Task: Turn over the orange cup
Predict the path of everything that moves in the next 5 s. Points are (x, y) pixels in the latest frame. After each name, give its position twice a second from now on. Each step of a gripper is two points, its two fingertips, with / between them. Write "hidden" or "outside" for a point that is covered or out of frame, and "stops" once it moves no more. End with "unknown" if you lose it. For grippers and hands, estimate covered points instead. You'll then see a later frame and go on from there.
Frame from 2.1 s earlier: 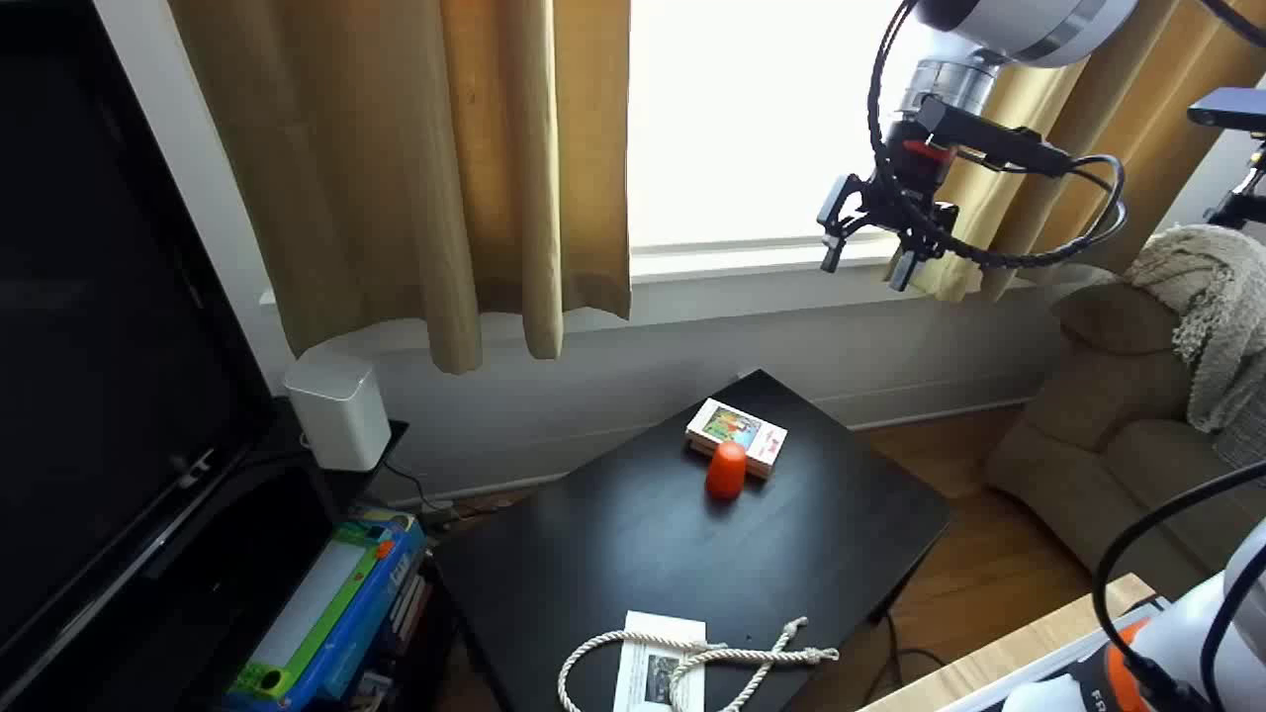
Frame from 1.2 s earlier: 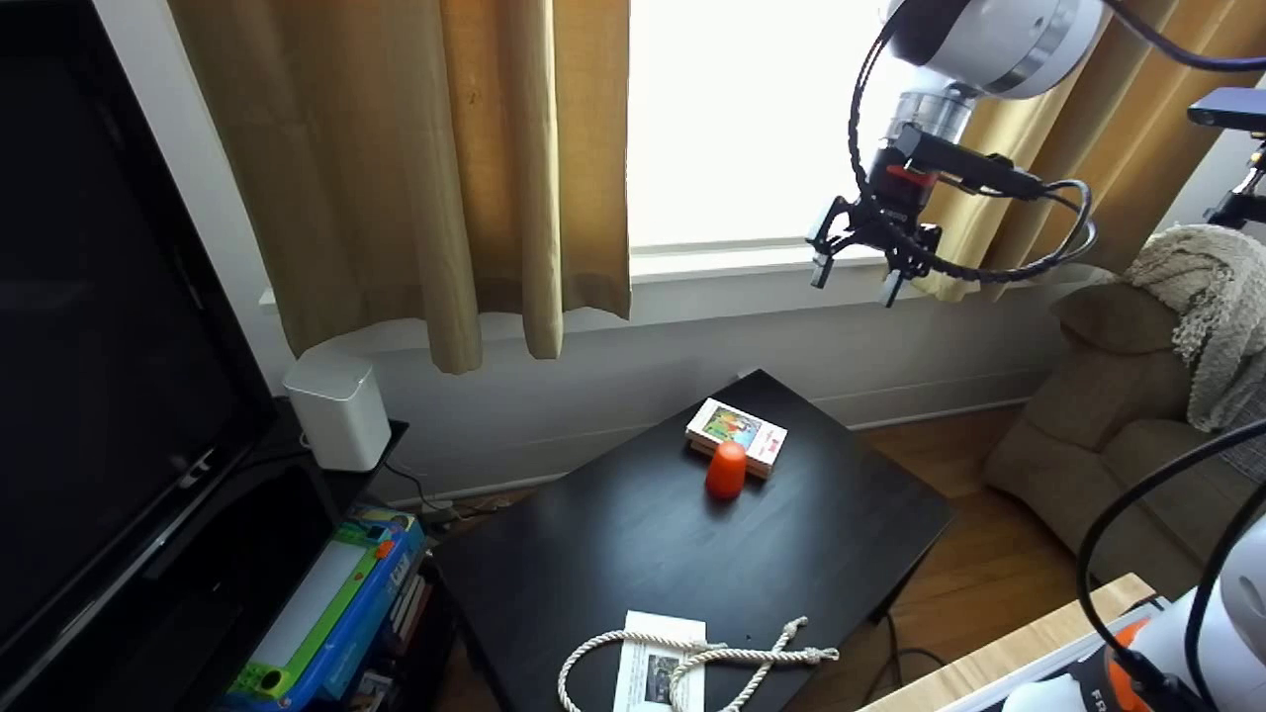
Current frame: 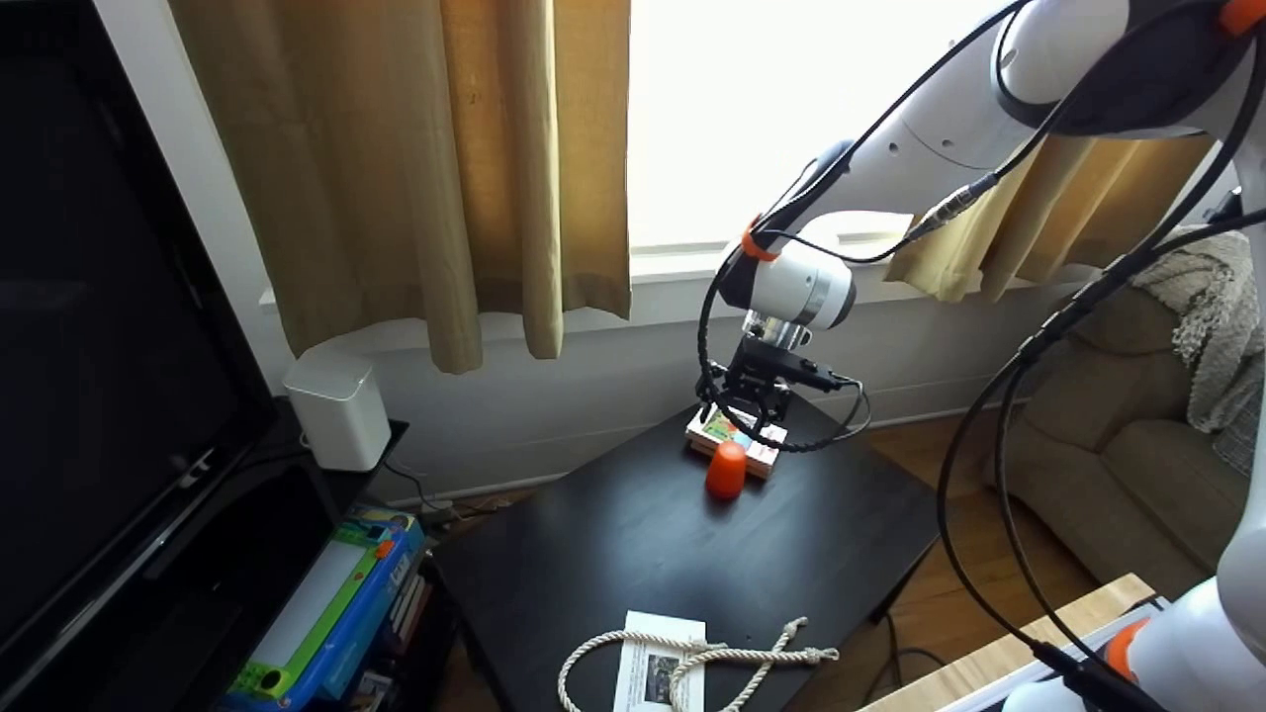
gripper: (753, 437)/(705, 424) (760, 430)/(713, 420) (778, 441)/(731, 433) (773, 447)/(728, 439) (762, 452)/(719, 442) (760, 460)/(718, 447) (753, 469)/(713, 451) (748, 476)/(710, 456) (748, 476)/(711, 455) (744, 478)/(713, 461) (732, 480)/(702, 463)

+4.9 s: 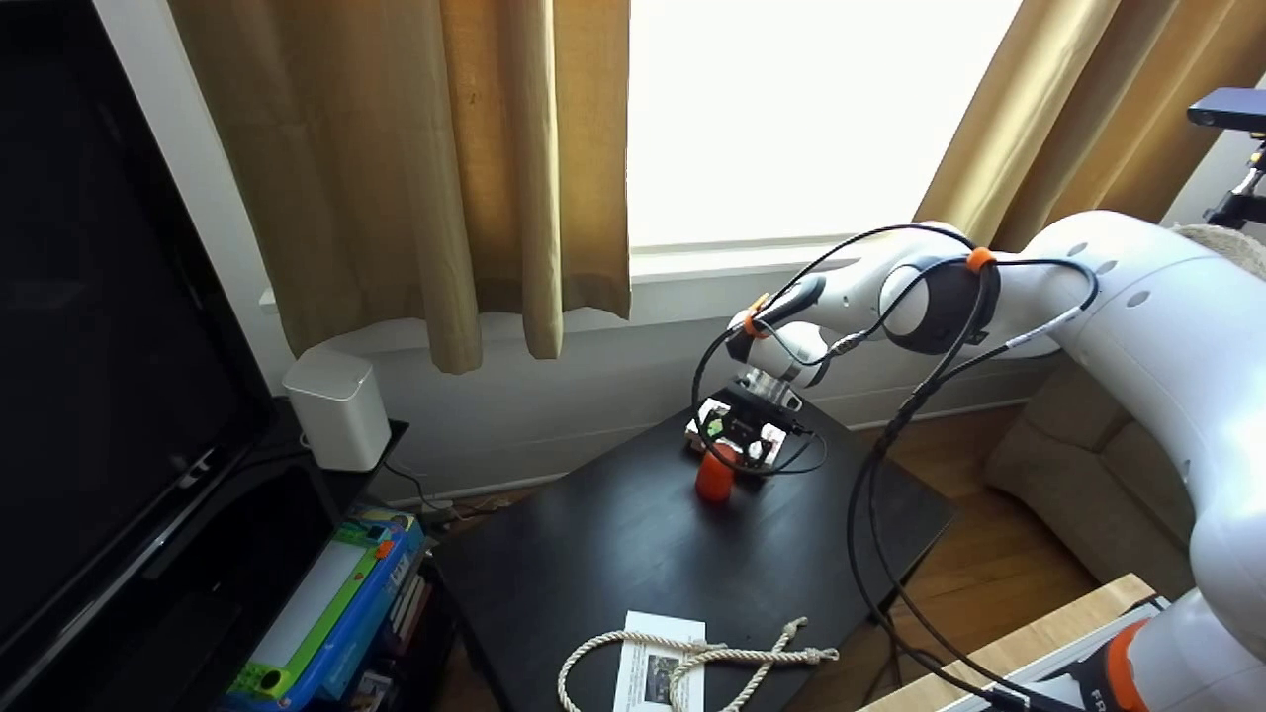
orange cup: (716, 473) (698, 468) (692, 462) (695, 457) (701, 449) hidden hidden hidden hidden (690, 453) (690, 453)
gripper: (736, 480)/(706, 463) (713, 473)/(682, 460) (710, 462)/(680, 450) (710, 462)/(680, 450) (718, 453)/(687, 443) (726, 451)/(695, 441) (731, 458)/(700, 449) (734, 462)/(695, 451) (737, 457)/(698, 448) (739, 448)/(699, 438) (744, 438)/(704, 428)

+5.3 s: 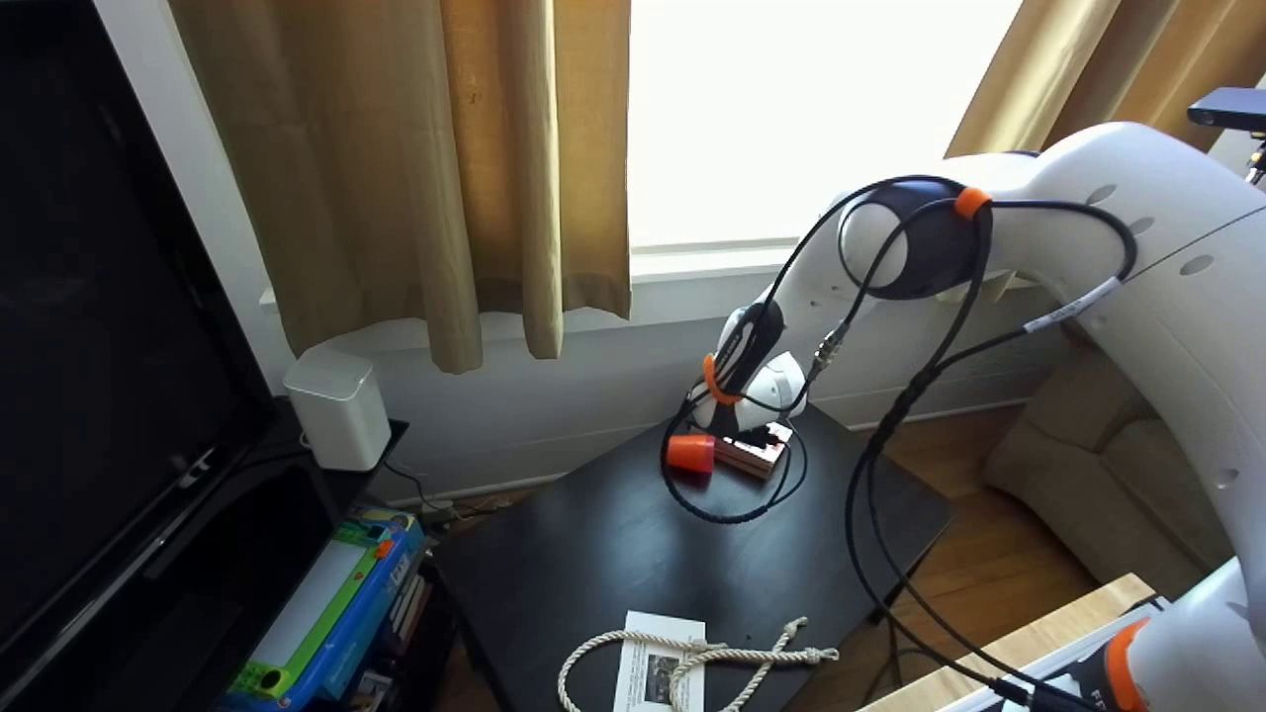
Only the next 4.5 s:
gripper: (731, 440)/(691, 428) (727, 449)/(689, 434) (731, 457)/(693, 441) (726, 460)/(689, 446) (712, 454)/(687, 444) (694, 439)/(686, 435) (694, 452)/(691, 451) (698, 468)/(689, 467) (708, 464)/(673, 463) (719, 442)/(674, 442)

